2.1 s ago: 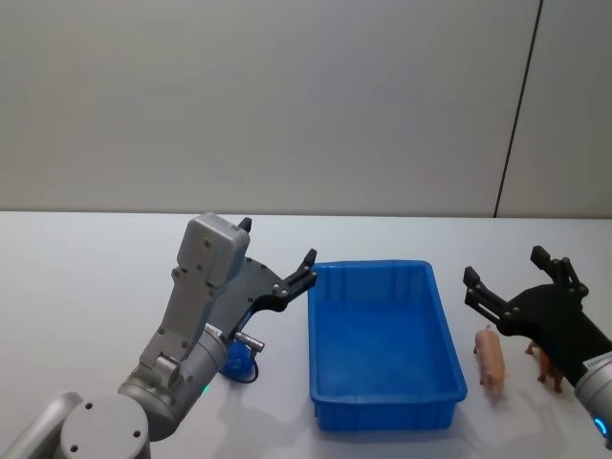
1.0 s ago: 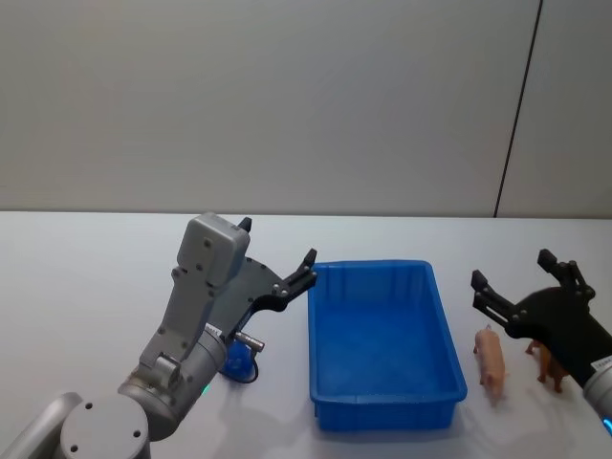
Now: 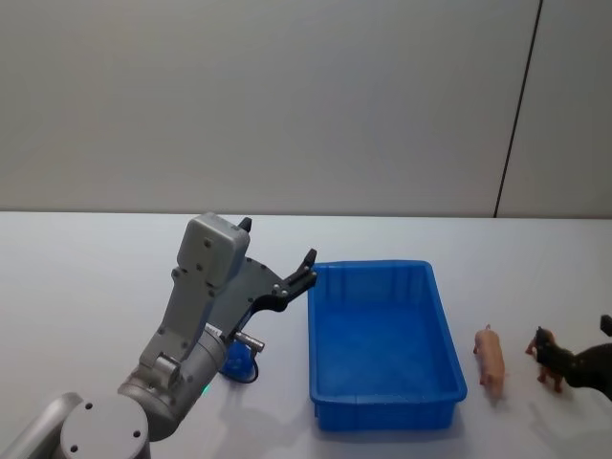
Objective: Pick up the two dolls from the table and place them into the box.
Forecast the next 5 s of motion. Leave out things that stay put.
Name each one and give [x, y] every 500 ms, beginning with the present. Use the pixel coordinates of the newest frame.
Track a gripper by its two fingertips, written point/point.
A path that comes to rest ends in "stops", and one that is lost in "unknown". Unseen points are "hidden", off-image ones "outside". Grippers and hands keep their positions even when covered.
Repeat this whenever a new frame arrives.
brown toy animal: [552, 358] [552, 358] [553, 357] [556, 348] [541, 312] [514, 277] [447, 280] [398, 337] [386, 378] stops
right gripper: [541, 333]/[605, 319] [546, 357]/[607, 344] [544, 363]/[598, 352] [550, 356]/[584, 347] [536, 323]/[569, 312] [511, 290]/[542, 277] [447, 276]/[477, 259] [399, 287]/[436, 267] [396, 294]/[451, 267] [433, 301]/[489, 277] [449, 330]/[506, 308]

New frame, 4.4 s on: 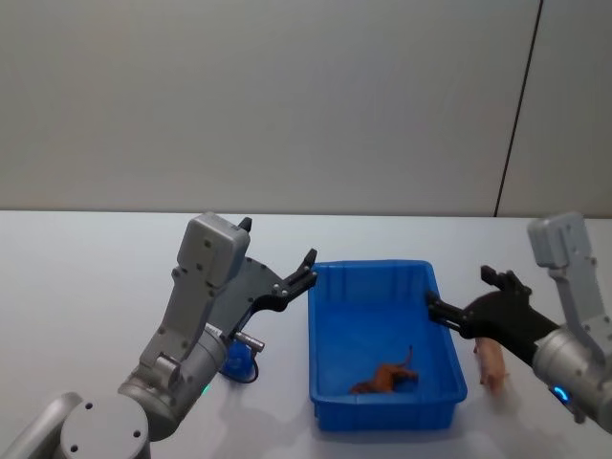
pink toy pig: [491, 360] [491, 360] [491, 360] [492, 357] [493, 352] [495, 346] [470, 314] [438, 275] [417, 295] [403, 354] [403, 354]
right gripper: [429, 296]/[486, 271] [446, 324]/[503, 302] [463, 353]/[519, 333] [473, 362]/[523, 345] [478, 357]/[518, 345] [484, 353]/[513, 344] [460, 322]/[486, 312] [428, 285]/[454, 272] [408, 277]/[444, 257] [396, 289]/[448, 259] [439, 289]/[495, 264]

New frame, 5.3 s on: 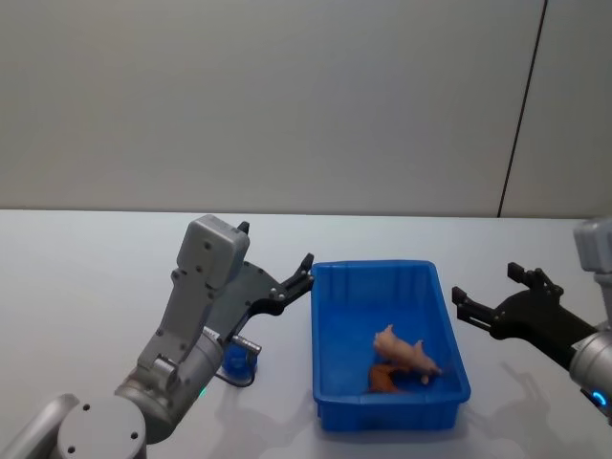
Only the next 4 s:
round blue toy: [236, 360] [236, 360] [236, 360] [236, 360] [236, 360] [233, 359] [236, 352] [274, 302] [337, 275]
left gripper: [245, 224]/[310, 256] [226, 258]/[290, 288] [215, 298]/[272, 326] [209, 328]/[261, 356] [212, 337]/[256, 364] [218, 344]/[251, 365] [226, 340]/[251, 359] [262, 295]/[287, 311] [323, 260]/[353, 289]

